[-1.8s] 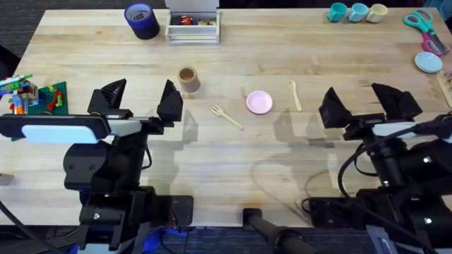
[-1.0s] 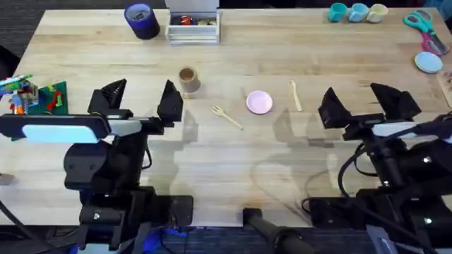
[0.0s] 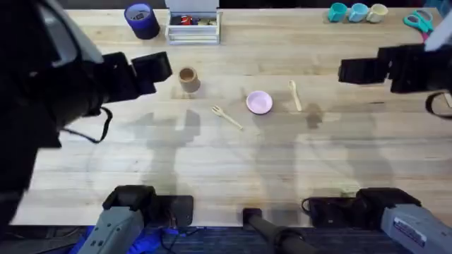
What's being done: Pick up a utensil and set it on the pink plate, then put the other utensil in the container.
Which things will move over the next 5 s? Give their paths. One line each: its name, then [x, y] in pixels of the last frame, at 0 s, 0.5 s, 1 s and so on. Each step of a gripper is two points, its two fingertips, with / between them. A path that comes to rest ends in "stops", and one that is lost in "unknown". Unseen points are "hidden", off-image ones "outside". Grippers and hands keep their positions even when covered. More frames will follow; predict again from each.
robot's left gripper: [113, 71]/[156, 63] [167, 87]/[199, 87] [176, 88]/[207, 89] [178, 94]/[207, 82] [204, 115]/[230, 90] [209, 124]/[231, 97] [209, 117]/[233, 93] [212, 115]/[235, 93] [209, 118]/[231, 98] [209, 122]/[229, 103] [214, 121]/[228, 108]
robot's right gripper: [344, 69]/[385, 67] [325, 77]/[359, 77] stops

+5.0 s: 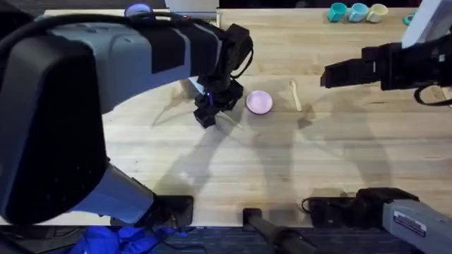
wooden fork: [227, 117] [226, 116] [226, 116] [234, 99] [243, 90] [254, 83] [263, 87] [263, 93] [262, 98] stops
robot's left gripper: [214, 121]/[228, 108] [222, 119]/[227, 115] [225, 117]/[225, 116] [228, 108]/[228, 108] [240, 83]/[240, 83] [252, 79]/[252, 79] [261, 83]/[261, 83] [262, 93]/[262, 93] stops

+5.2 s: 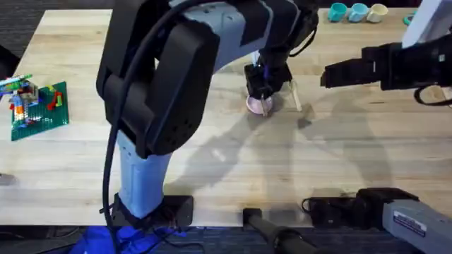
robot's left gripper: [261, 96]/[261, 96] [260, 98]/[260, 97] [257, 99]/[261, 98] [253, 101]/[260, 100] [255, 84]/[269, 80] [232, 67]/[264, 59] [213, 40]/[248, 37] [190, 8]/[232, 5] [165, 6]/[209, 3] [141, 20]/[185, 16] [123, 61]/[166, 63]

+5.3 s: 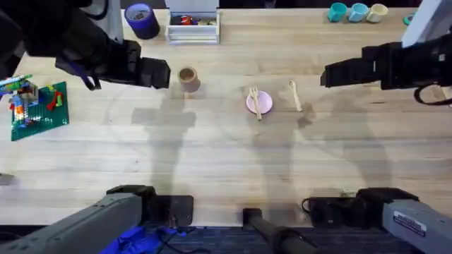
wooden spoon: [295, 95] [295, 95] [295, 95] [295, 95] [295, 95] [295, 95] [295, 95] [294, 96] [293, 96] [284, 66] [261, 25]
robot's left gripper: [112, 78]/[155, 83] [122, 66]/[156, 82] [143, 65]/[162, 86] [150, 70]/[166, 90] stops
robot's right gripper: [323, 80]/[357, 78] [323, 80]/[357, 78] [323, 80]/[357, 78] [322, 60]/[357, 58] [293, 87]/[321, 88] [283, 94]/[310, 93] [289, 94]/[303, 93] [292, 94]/[294, 93] [292, 93]/[293, 93] [294, 74]/[294, 74] [261, 18]/[261, 18]

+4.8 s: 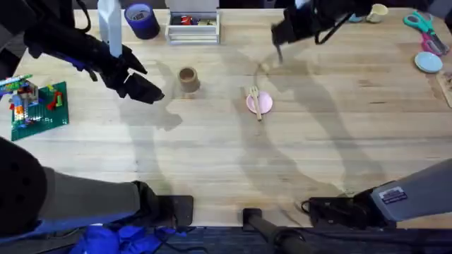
wooden spoon: [277, 44] [239, 17] [216, 20] [209, 27] [206, 41] [195, 43] [188, 51] [183, 58] [182, 63] [184, 68] [185, 71]
robot's left gripper: [148, 72]/[164, 93] [148, 72]/[164, 93] [153, 67]/[168, 88] [157, 63]/[171, 86] stops
robot's right gripper: [276, 40]/[276, 40] [235, 9]/[235, 9] [223, 21]/[223, 21] [208, 26]/[208, 26] [207, 40]/[207, 40] [196, 43]/[196, 43] [184, 51]/[184, 51] [185, 57]/[185, 57] [184, 61]/[184, 61] [184, 65]/[184, 65] [186, 70]/[186, 70]

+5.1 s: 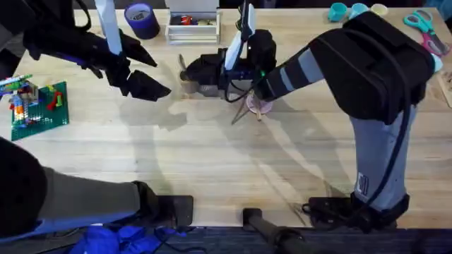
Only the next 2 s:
robot's right gripper: [186, 70]/[186, 70] [183, 76]/[187, 59] [192, 65]/[200, 46] [205, 53]/[221, 40] [228, 46]/[251, 36]

